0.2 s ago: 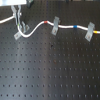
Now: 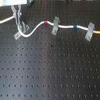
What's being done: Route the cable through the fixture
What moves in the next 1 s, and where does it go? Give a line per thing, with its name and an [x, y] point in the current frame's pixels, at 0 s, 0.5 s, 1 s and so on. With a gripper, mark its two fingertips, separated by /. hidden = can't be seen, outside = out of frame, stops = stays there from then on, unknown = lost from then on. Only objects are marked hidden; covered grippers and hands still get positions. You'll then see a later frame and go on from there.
robot gripper: [17, 25]/[19, 25] [20, 23]/[22, 23] [20, 21]/[22, 20]

